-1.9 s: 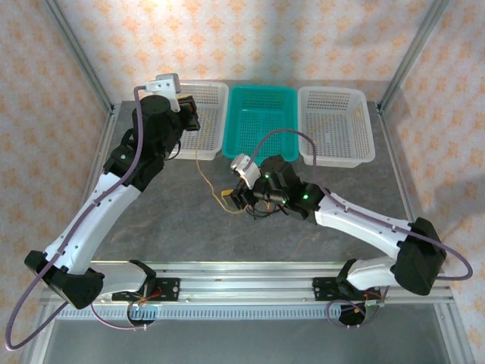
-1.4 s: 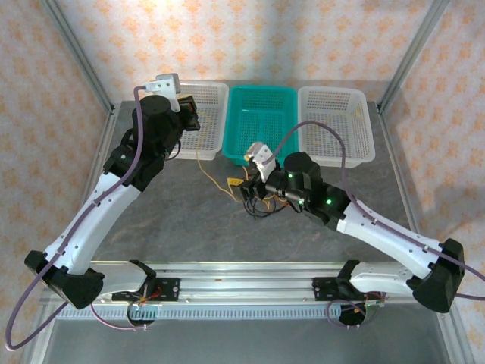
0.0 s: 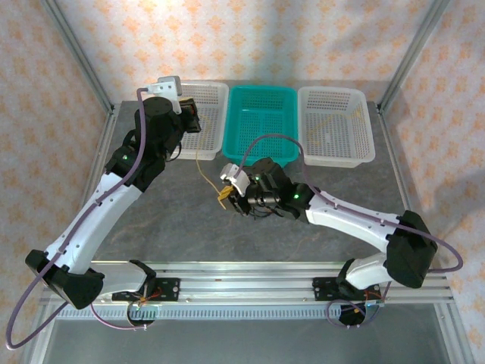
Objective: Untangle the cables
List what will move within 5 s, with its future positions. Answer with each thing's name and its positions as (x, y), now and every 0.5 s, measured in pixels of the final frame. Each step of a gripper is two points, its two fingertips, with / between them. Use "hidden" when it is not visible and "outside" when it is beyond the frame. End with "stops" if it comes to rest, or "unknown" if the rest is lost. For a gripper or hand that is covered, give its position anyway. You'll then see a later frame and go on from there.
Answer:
yellow cable: (208, 163) (231, 143) (253, 131) (275, 129) (298, 128) (310, 129) (316, 132) stops
robot's left gripper: (189, 100)/(189, 100) (181, 100)/(204, 99) (171, 93)/(202, 93) (203, 112)/(233, 115) (231, 131)/(259, 136) (236, 136)/(263, 140) (238, 139)/(265, 143) (236, 159)/(262, 162) (237, 182)/(262, 184) (229, 193)/(250, 192) (233, 197)/(253, 194)
robot's right gripper: (220, 199)/(221, 195) (225, 185)/(225, 185) (251, 156)/(251, 156) (298, 110)/(298, 110) (310, 111)/(310, 111) (311, 108)/(311, 108) (323, 113)/(323, 113) (319, 114)/(326, 122) (323, 105)/(334, 112) (303, 137)/(319, 141) (279, 183)/(290, 183)

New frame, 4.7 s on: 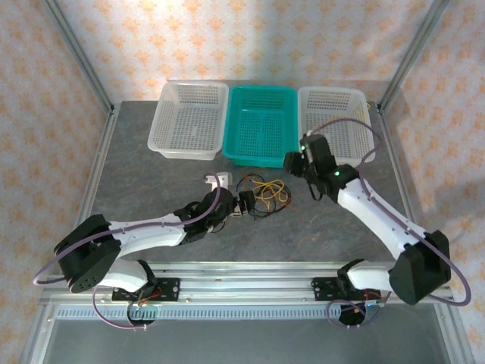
yellow cable: (269, 193) (269, 193) (269, 193) (269, 191) (268, 184) (268, 182) (272, 177) (283, 171) (294, 152) (288, 151) (280, 150)
short yellow cable: (268, 193) (268, 193) (268, 193) (268, 193) (266, 193) (262, 195) (261, 197) (271, 190) (283, 165) (279, 166) (257, 161)
robot's left gripper: (230, 194)/(251, 193) (234, 197)/(253, 193) (233, 198)/(249, 191) (235, 191)/(252, 186) (235, 187)/(257, 182) (240, 183)/(262, 178) (235, 185)/(258, 180) (233, 190)/(256, 186) (230, 192)/(253, 188) (234, 175)/(255, 176) (243, 174)/(262, 178)
robot's right gripper: (290, 159)/(303, 162) (277, 188)/(289, 187) (275, 187)/(288, 184) (277, 183)/(284, 181) (279, 177)/(280, 176) (278, 178)/(278, 178) (287, 174)/(287, 174) (308, 164)/(308, 164) (319, 154)/(319, 154) (309, 155)/(309, 155) (298, 154)/(298, 154)

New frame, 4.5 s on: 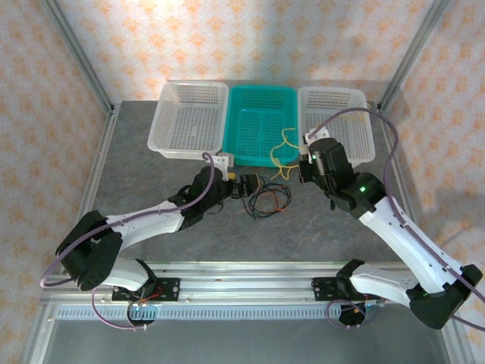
yellow cable: (288, 151) (280, 150) (281, 149) (281, 157) (282, 159) (284, 159) (288, 155) (293, 152) (309, 137) (325, 123) (323, 131)
short yellow cable: (279, 166) (257, 161) (255, 158) (257, 168) (255, 169) (246, 165) (225, 153) (205, 142) (219, 144) (233, 147) (248, 147)
robot's left gripper: (234, 175)/(255, 176) (242, 174)/(262, 178) (242, 171)/(262, 179) (236, 171)/(257, 181) (240, 169)/(254, 177) (243, 169)/(253, 174) (240, 164)/(240, 164) (201, 153)/(201, 153) (195, 146)/(195, 146) (227, 157)/(227, 157) (242, 155)/(243, 155)
robot's right gripper: (309, 155)/(309, 155) (298, 154)/(298, 154) (303, 152)/(303, 152) (305, 158)/(305, 158) (304, 162)/(304, 162) (303, 162)/(303, 162) (309, 160)/(309, 160) (317, 157)/(317, 157) (320, 143)/(320, 143) (337, 123)/(337, 123) (331, 127)/(335, 129)

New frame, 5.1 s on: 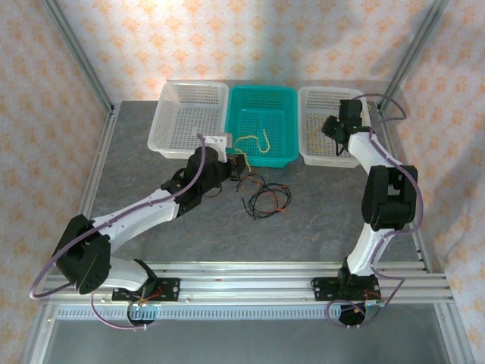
short yellow cable: (251, 146) (257, 135) (262, 138) (266, 144) (266, 151) (280, 150) (314, 142) (334, 141) (330, 142) stops
robot's left gripper: (245, 156)/(245, 156) (249, 142)/(249, 142) (252, 139)/(252, 139) (257, 144)/(257, 144) (258, 150)/(258, 150) (261, 151)/(261, 151) (232, 127)/(255, 139) (239, 150)/(263, 156) (256, 164)/(279, 171) (277, 159)/(300, 168) (273, 170)/(295, 179)
robot's right gripper: (329, 126)/(337, 130) (332, 119)/(351, 127) (308, 121)/(332, 120) (280, 145)/(297, 131) (268, 155)/(278, 143) (270, 150)/(270, 150) (304, 126)/(304, 126) (347, 128)/(347, 128) (337, 114)/(350, 120) (385, 94)/(394, 102) (375, 97)/(379, 101)

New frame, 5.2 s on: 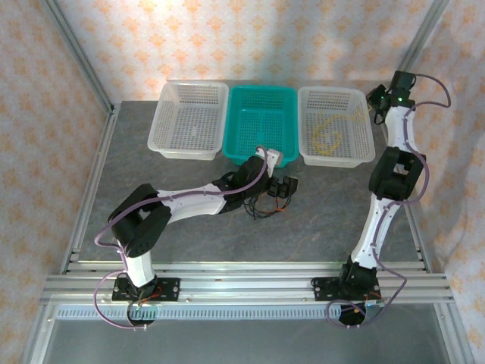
yellow cable: (341, 119) (341, 119) (341, 119) (341, 119) (341, 119) (341, 119) (341, 119) (341, 119) (334, 120) (327, 121) (323, 124)
robot's left gripper: (273, 170)/(295, 180) (272, 171)/(295, 180) (272, 172)/(294, 182) (270, 175)/(292, 184) (263, 173)/(286, 182) (240, 167)/(259, 166) (241, 165)/(258, 164) (242, 166)/(259, 165) stops
robot's right gripper: (371, 97)/(374, 101) (360, 106)/(363, 110) (341, 102)/(345, 105) (325, 114)/(329, 116) (326, 109)/(333, 112) (369, 100)/(378, 108) (365, 98)/(379, 107) (359, 100)/(371, 106) (358, 106)/(363, 108) (350, 105)/(351, 106) (345, 106)/(345, 106)

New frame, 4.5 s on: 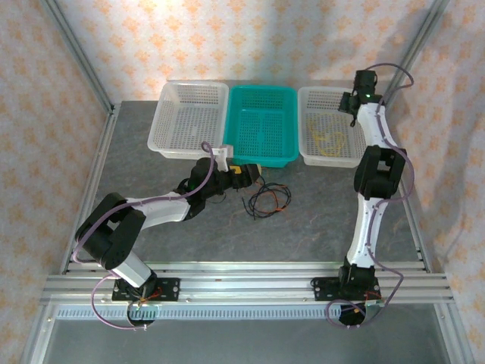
yellow cable: (327, 121) (323, 124) (320, 127) stops
robot's left gripper: (243, 168)/(259, 167) (242, 169)/(259, 168) (242, 169)/(259, 168) (236, 168)/(255, 167) (229, 165)/(254, 167) (234, 192)/(255, 194) (234, 205)/(253, 204) (241, 210)/(257, 207) (243, 209)/(259, 206) (243, 207)/(260, 205) (249, 187)/(270, 189)
robot's right gripper: (350, 105)/(351, 106) (345, 105)/(345, 105) (322, 120)/(322, 120) (318, 117)/(329, 116) (325, 96)/(348, 100) (330, 139)/(348, 145) (298, 198)/(310, 202) (281, 212)/(292, 214) (281, 218)/(292, 219) (289, 209)/(289, 209) (288, 184)/(288, 184)

